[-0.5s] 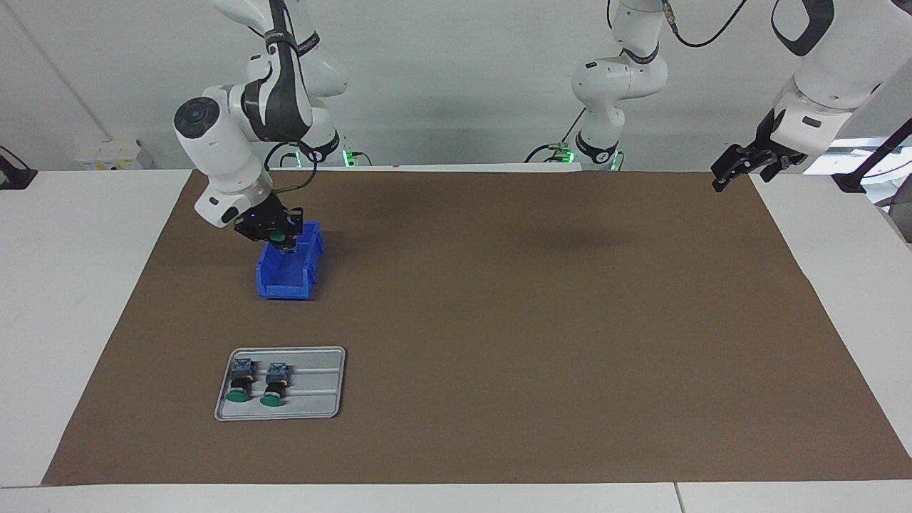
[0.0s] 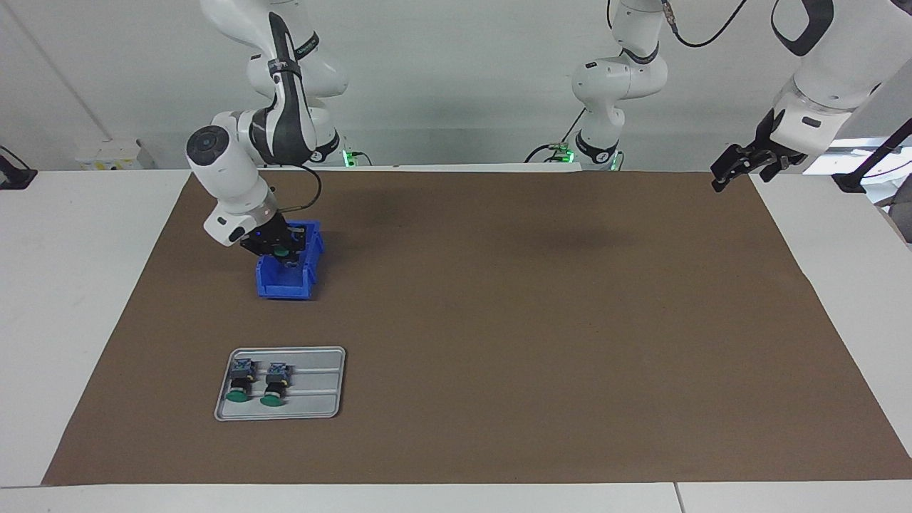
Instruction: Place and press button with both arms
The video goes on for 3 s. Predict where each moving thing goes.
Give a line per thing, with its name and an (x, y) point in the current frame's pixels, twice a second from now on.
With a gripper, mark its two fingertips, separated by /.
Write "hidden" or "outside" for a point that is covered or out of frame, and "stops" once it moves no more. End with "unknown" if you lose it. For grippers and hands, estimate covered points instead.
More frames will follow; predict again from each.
robot's right gripper: (283, 259)/(297, 258) (284, 260)/(298, 258) (280, 260)/(302, 257) (275, 256)/(299, 253) (216, 215)/(265, 208) (169, 184)/(225, 180) (169, 184)/(225, 180)

